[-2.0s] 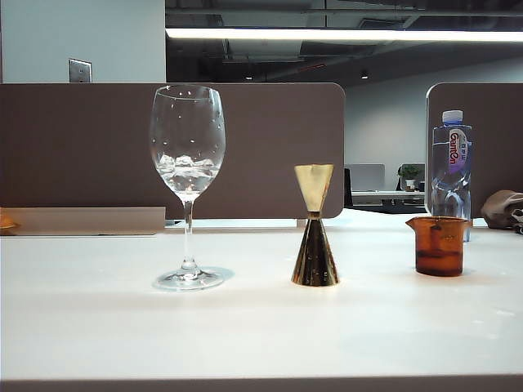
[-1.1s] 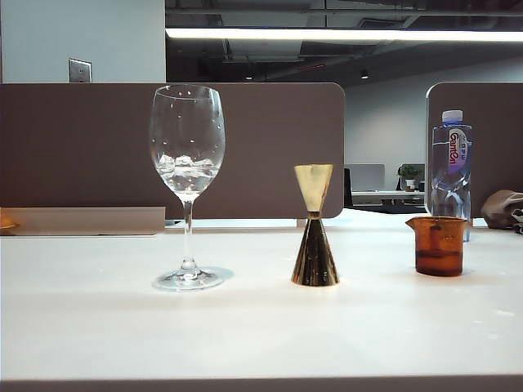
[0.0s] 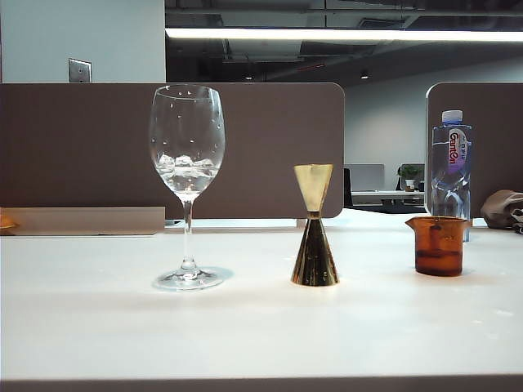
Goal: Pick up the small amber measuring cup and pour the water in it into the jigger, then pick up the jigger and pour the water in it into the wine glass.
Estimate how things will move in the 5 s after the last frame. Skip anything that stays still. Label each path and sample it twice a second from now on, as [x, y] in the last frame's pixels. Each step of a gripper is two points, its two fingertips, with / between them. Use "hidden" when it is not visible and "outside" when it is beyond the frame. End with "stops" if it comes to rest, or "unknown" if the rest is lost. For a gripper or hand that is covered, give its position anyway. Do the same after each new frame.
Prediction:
small amber measuring cup: [439, 246] [439, 246] [439, 246] [439, 246] [436, 245] [426, 244] [434, 244] [444, 245] stops
robot's right gripper: outside [472, 171]/[493, 179] [449, 228]/[481, 233] [436, 242]/[482, 248] [413, 245]/[469, 250] [399, 248]/[451, 252] [409, 251]/[456, 255] [411, 253]/[452, 256] [403, 255]/[448, 259] [405, 264]/[460, 269] [411, 258]/[463, 262]

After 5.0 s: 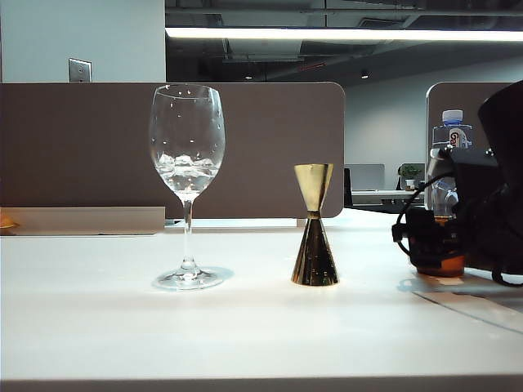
small amber measuring cup: [440, 247] [440, 247] [440, 247] [440, 245] [439, 215] [444, 178] [403, 135] [381, 115] [362, 125] [352, 132] [346, 126]
robot's right gripper: [411, 259]/[463, 263] [414, 258]/[459, 262] [417, 258]/[457, 261] [417, 258]/[457, 261] [415, 227]/[455, 227] [423, 189]/[463, 187] [377, 146]/[413, 140] [364, 128]/[396, 119] [337, 147]/[365, 134] [342, 161]/[362, 140] [338, 153]/[352, 126]

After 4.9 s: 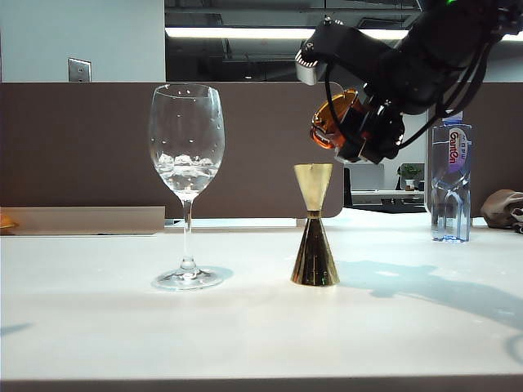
small amber measuring cup: [346, 127] [343, 121] [336, 116] [328, 111] [326, 107] [324, 108] [392, 158] [412, 207] [410, 243] [420, 249] [422, 249]
robot's right gripper: [339, 156]/[353, 129] [335, 149]/[343, 118] [332, 141]/[338, 108] [323, 144]/[326, 111] [325, 140]/[322, 105] [323, 139]/[319, 105] [378, 156]/[405, 139] [385, 225]/[418, 222] [387, 259]/[420, 255] [389, 272]/[439, 265] [409, 238]/[475, 234]

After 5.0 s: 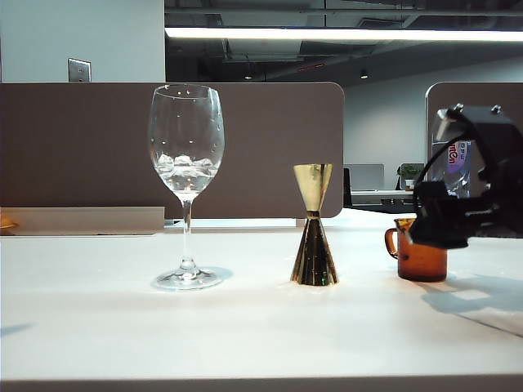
gold metal jigger: [315, 226] [315, 226] [315, 226] [315, 226] [315, 226] [314, 226] [312, 225] [309, 217] [289, 158] [272, 119] [245, 110]
robot's right gripper: [410, 238]/[475, 233] [369, 200]/[432, 199] [320, 197]/[370, 195] [298, 231]/[334, 227] [287, 222]/[322, 218] [298, 223]/[313, 222] [298, 221]/[311, 219] [298, 217]/[306, 216] [277, 155]/[284, 155] [257, 115]/[264, 114] [235, 115]/[241, 112]

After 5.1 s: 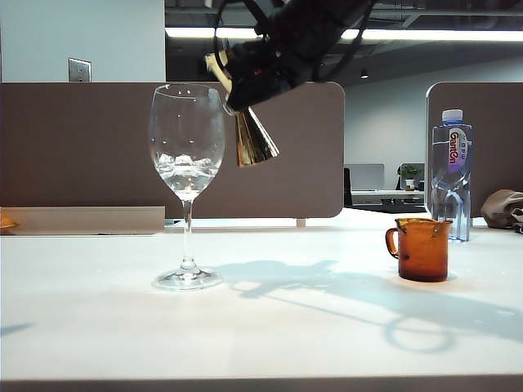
gold metal jigger: [240, 109] [242, 91] [243, 91] [249, 99] [248, 82] [245, 70] [235, 46] [275, 61] [308, 124] [310, 190] [309, 219]
robot's right gripper: [230, 108]/[237, 106] [227, 89]/[232, 85] [232, 97]/[236, 91] [240, 106]/[242, 99] [240, 90]/[241, 82] [235, 84]/[233, 75] [225, 54]/[223, 44] [256, 58]/[258, 50] [306, 128]/[314, 126] [295, 194]/[304, 194] [299, 216]/[308, 215]

